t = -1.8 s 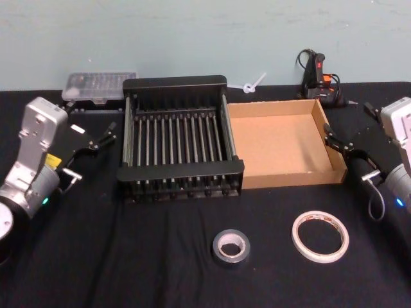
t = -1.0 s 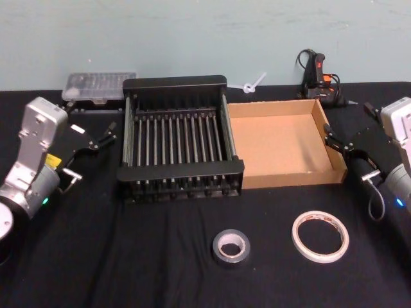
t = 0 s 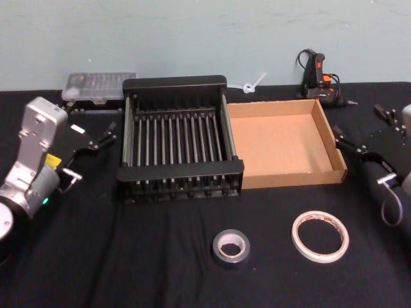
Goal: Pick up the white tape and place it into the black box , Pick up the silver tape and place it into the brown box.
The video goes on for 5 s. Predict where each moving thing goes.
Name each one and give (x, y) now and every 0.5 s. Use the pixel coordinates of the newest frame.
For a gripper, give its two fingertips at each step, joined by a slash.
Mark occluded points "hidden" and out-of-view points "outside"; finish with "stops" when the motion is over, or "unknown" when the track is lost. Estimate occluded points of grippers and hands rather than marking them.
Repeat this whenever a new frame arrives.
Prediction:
robot's right gripper: (334, 126)/(372, 107) (344, 142)/(381, 121) (338, 176)/(372, 153) (329, 206)/(361, 183) (324, 218)/(353, 197) (321, 221)/(350, 200) (319, 222)/(348, 202) (318, 224)/(346, 204) (317, 226)/(345, 205) (317, 225)/(345, 205) (322, 221)/(339, 209)

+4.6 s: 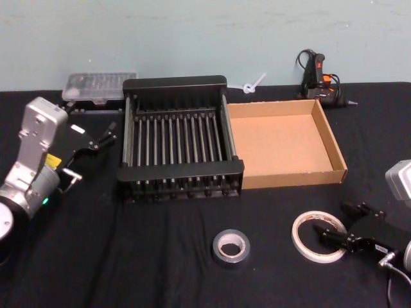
white tape roll: (320, 237) (320, 237) (321, 236) (320, 235) (314, 222) (297, 197) (271, 170) (245, 144) (217, 133) (201, 133) (201, 138)
robot's right gripper: (317, 225)/(344, 206) (323, 220)/(338, 210) (331, 217)/(334, 215) (331, 217)/(334, 215) (328, 206)/(331, 203) (312, 176)/(315, 174) (292, 142)/(295, 140) (265, 120)/(268, 117) (228, 114)/(231, 112) (210, 114)/(214, 111) (210, 115)/(216, 110)

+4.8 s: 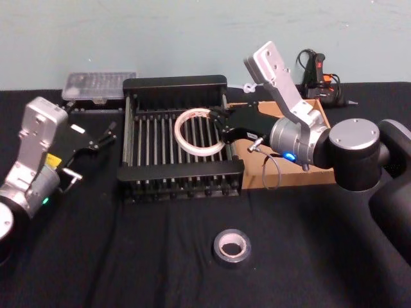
white tape roll: (200, 132) (201, 146) (202, 160) stops
robot's right gripper: (211, 114)/(214, 111) (205, 117)/(218, 107) (199, 122)/(225, 102) (205, 121)/(234, 99) (233, 137)/(262, 113) (246, 189)/(272, 160) (237, 226)/(260, 195) (232, 238)/(254, 207) (230, 245)/(252, 215) stops

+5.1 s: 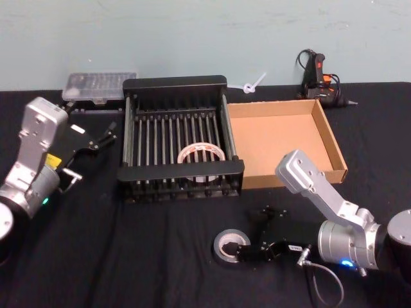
silver tape roll: (231, 248) (232, 248) (238, 247) (240, 243) (249, 227) (275, 183) (284, 151) (285, 142) (286, 133) (282, 148) (283, 150)
robot's right gripper: (229, 245)/(250, 215) (233, 238)/(246, 221) (240, 232)/(243, 227) (240, 232)/(243, 227) (252, 210)/(255, 206) (280, 168)/(284, 164) (291, 138)/(296, 135) (292, 123)/(297, 121) (294, 122)/(299, 120) (292, 122)/(299, 119) (283, 124)/(305, 116)

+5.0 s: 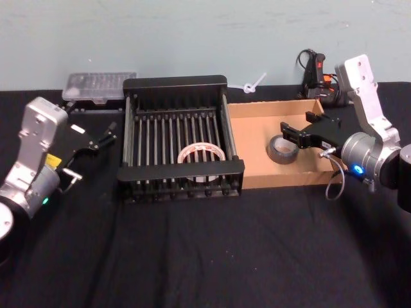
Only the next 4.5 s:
robot's right gripper: (283, 124)/(305, 116) (279, 127)/(311, 115) (285, 117)/(319, 104) (289, 136)/(327, 119) (290, 148)/(327, 133) stops

